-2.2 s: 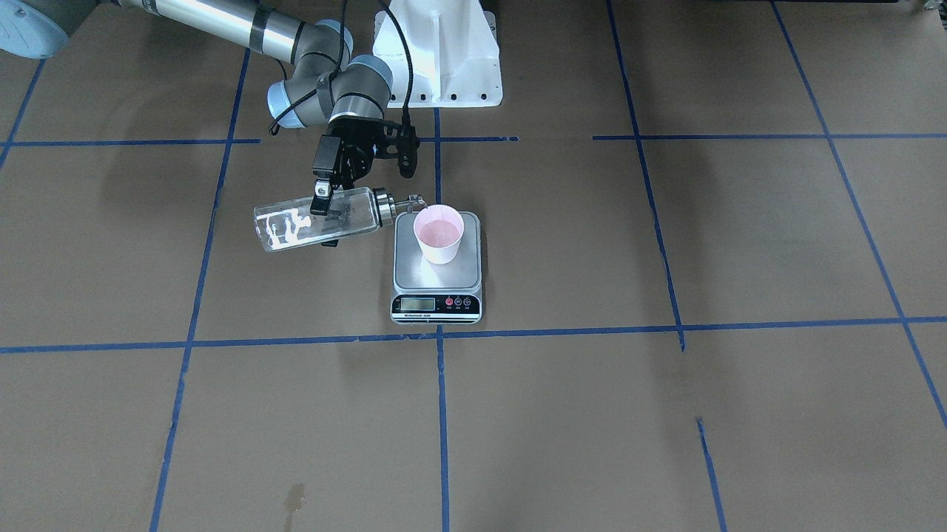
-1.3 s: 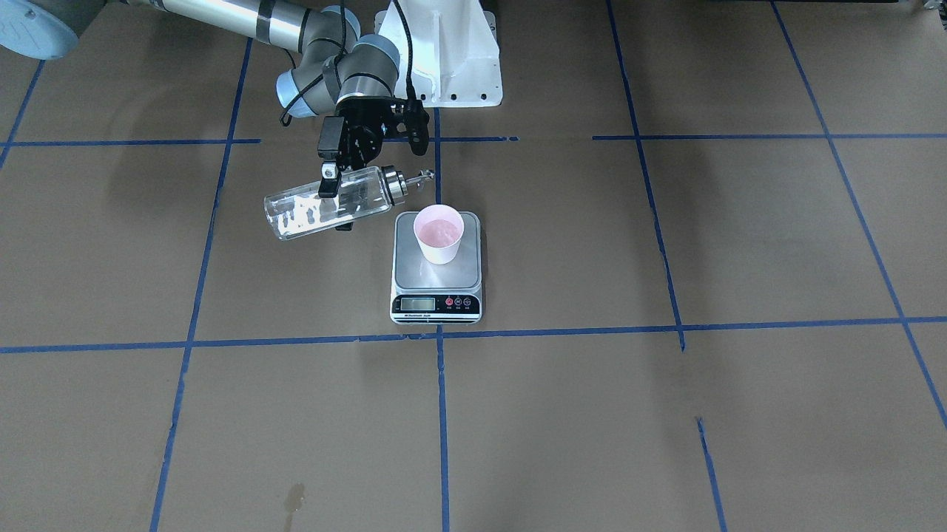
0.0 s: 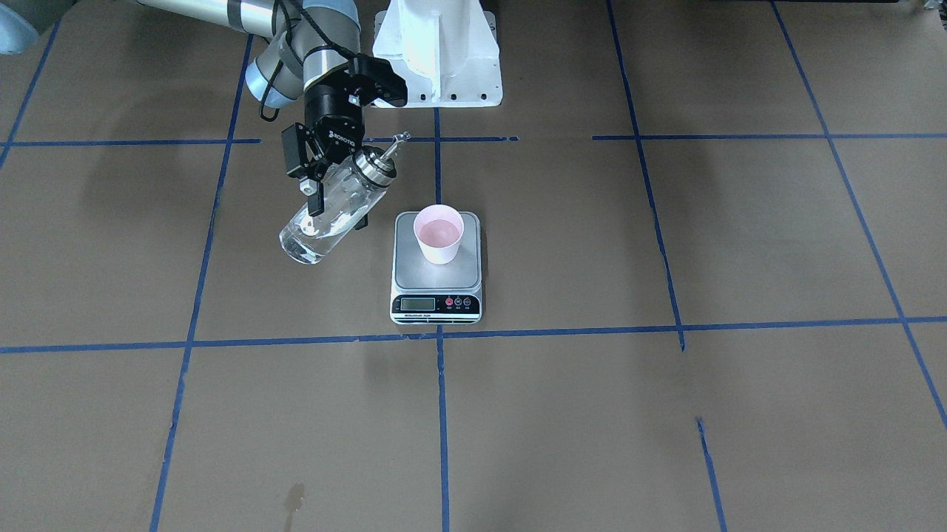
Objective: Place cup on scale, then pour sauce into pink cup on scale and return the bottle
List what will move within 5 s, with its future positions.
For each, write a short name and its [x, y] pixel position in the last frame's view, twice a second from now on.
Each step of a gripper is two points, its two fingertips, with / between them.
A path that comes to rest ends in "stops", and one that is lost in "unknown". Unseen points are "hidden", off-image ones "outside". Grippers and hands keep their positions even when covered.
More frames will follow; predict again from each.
clear glass bottle with metal spout: [337, 207] [292, 220] [257, 220] [223, 217] [197, 227] [171, 237] [160, 243] [166, 245] [172, 246] stops
robot's right gripper: [362, 226]/[325, 214] [320, 238]/[279, 236] [280, 237]/[233, 243] [259, 235]/[210, 244] [227, 237]/[180, 247] [197, 250]/[151, 257] [182, 267]/[137, 270] [184, 270]/[139, 274] [199, 264]/[156, 269] [204, 262]/[161, 267] [206, 261]/[164, 266]

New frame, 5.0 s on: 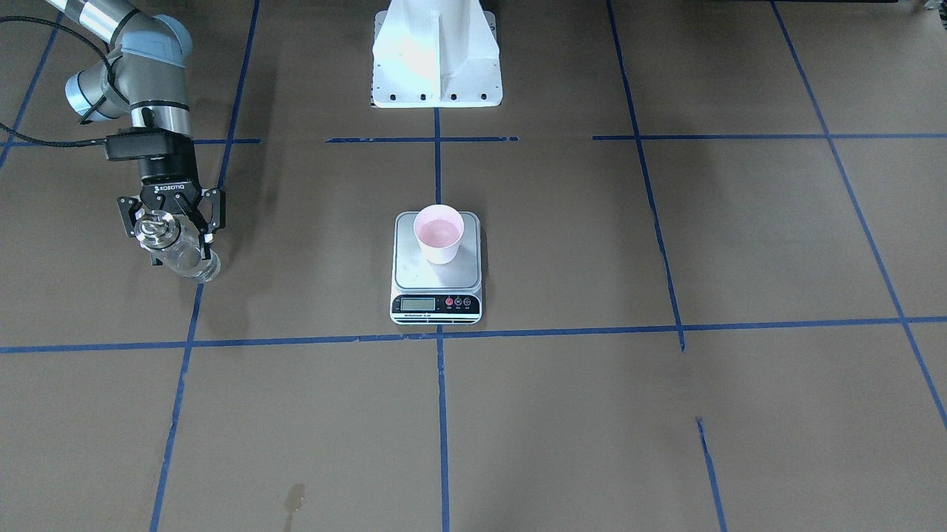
robot's right gripper: [206, 261]/[164, 266] [207, 261]/[165, 266] [207, 261]/[164, 266] [211, 258]/[161, 264] [217, 253]/[156, 261] [217, 252]/[156, 260] [212, 240]/[150, 248] [199, 222]/[137, 231] [182, 185]/[119, 197] [182, 157]/[119, 175] [138, 165]/[73, 187]

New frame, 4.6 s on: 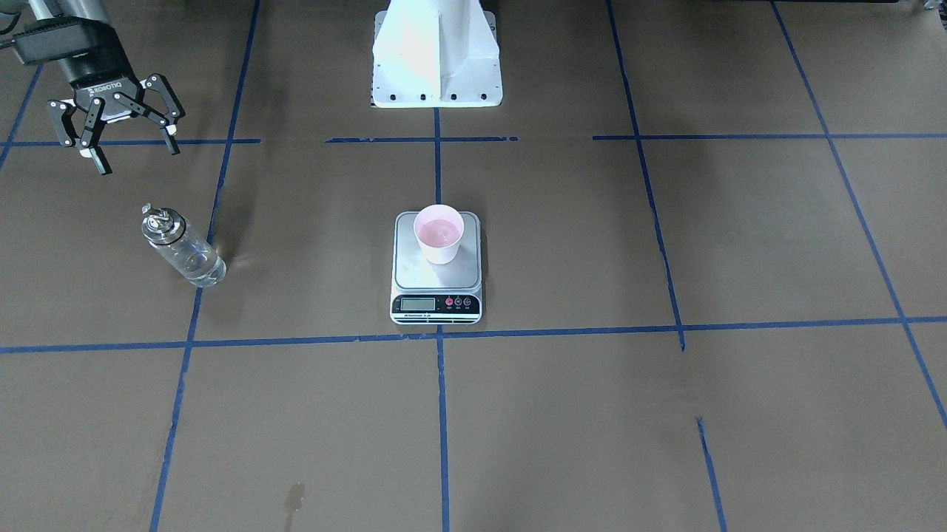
robot's right gripper: [178, 158]/[115, 176] [125, 167]/[59, 189] [9, 184]/outside outside outside outside outside outside outside outside outside

